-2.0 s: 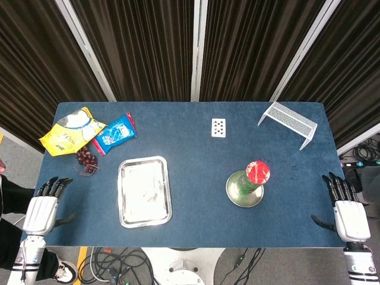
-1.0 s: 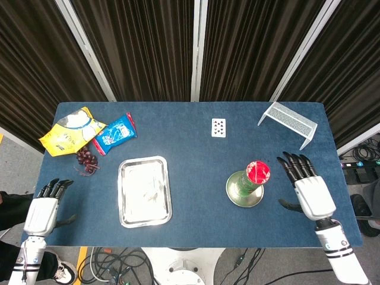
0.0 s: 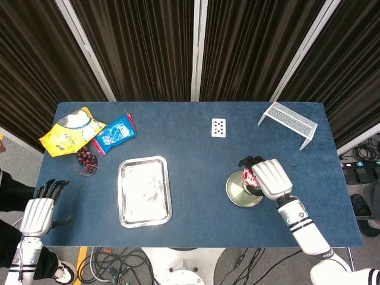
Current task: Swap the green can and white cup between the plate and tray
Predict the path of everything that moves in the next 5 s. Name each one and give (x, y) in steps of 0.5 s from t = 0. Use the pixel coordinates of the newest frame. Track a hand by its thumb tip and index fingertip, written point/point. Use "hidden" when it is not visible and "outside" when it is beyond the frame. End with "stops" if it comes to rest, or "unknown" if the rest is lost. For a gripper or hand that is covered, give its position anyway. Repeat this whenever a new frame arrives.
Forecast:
green can with red lid: (250, 180) (237, 165) (203, 155) (190, 157) stops
left robot hand: (73, 216)/(69, 181) (75, 216)/(71, 181) (75, 217)/(72, 183) (74, 218)/(71, 183) (75, 217)/(73, 183) (96, 215)/(98, 179) (128, 212)/(133, 177) (144, 208)/(148, 174) (150, 204)/(153, 173) (155, 202)/(157, 180) (156, 199)/(156, 182)
right robot hand: (247, 187)/(239, 164) (234, 172)/(227, 151) (199, 160)/(191, 141) (186, 161)/(175, 139) (189, 166)/(175, 129) (231, 164)/(224, 118) (285, 179)/(292, 134) (309, 193)/(323, 151) (313, 194)/(329, 153) stops

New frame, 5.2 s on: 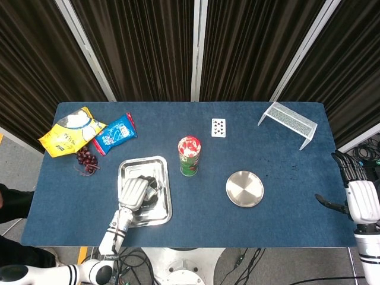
green can with red lid: (189, 156) (189, 156) (189, 156) (189, 156) (189, 156) (189, 156) (189, 156) (189, 156) (189, 156) (188, 156) (177, 152)
small white cup: (148, 192) (159, 193) (176, 197) (199, 204) stops
left robot hand: (157, 197)/(156, 183) (166, 199)/(168, 184) (183, 203)/(187, 189) (207, 211)/(212, 198) (190, 205)/(200, 184) (159, 179)/(163, 151) (151, 161)/(158, 121) (174, 170)/(194, 131) (179, 169)/(203, 135) (183, 165)/(199, 141) (172, 160)/(185, 136)
right robot hand: (315, 195)/(332, 153) (317, 193)/(335, 152) (325, 192)/(343, 151) (337, 192)/(354, 149) (336, 193)/(354, 149) (337, 193)/(354, 149) (332, 191)/(352, 149) (321, 192)/(342, 150) (317, 191)/(336, 150) stops

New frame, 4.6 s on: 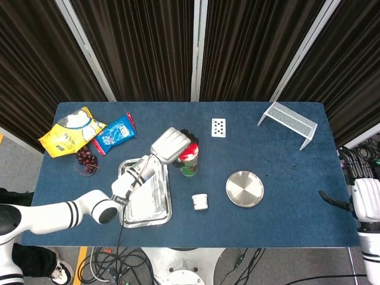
green can with red lid: (188, 156) (174, 151) (147, 166) (147, 170) stops
small white cup: (200, 202) (200, 202) (200, 202) (200, 202) (200, 202) (200, 202) (200, 202) (200, 202) (200, 202) (199, 200) (206, 196)
left robot hand: (183, 164)/(198, 142) (169, 159)/(182, 135) (142, 173)/(154, 148) (140, 178)/(154, 150) (131, 175)/(148, 137) (90, 182)/(94, 141) (66, 202)/(60, 162) (55, 208)/(44, 169) (49, 211)/(36, 172) stops
right robot hand: (319, 191)/(338, 150) (319, 190)/(339, 149) (315, 191)/(334, 149) (315, 191)/(333, 149) (315, 191)/(334, 150) (292, 198)/(298, 157) (247, 212)/(236, 174) (217, 214)/(201, 180) (204, 211)/(189, 180) (201, 209)/(189, 181) (208, 204)/(198, 179)

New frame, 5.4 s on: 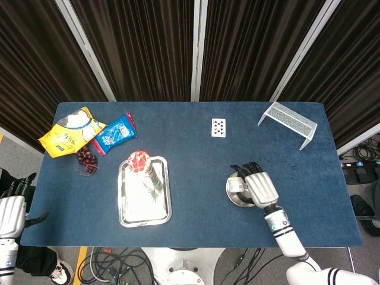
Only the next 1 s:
small white cup: (236, 185) (248, 190) (251, 189)
left robot hand: (49, 213)/(36, 173) (50, 213)/(38, 173) (56, 218)/(48, 179)
right robot hand: (238, 194)/(230, 166) (250, 199)/(243, 166) (280, 207)/(283, 167)

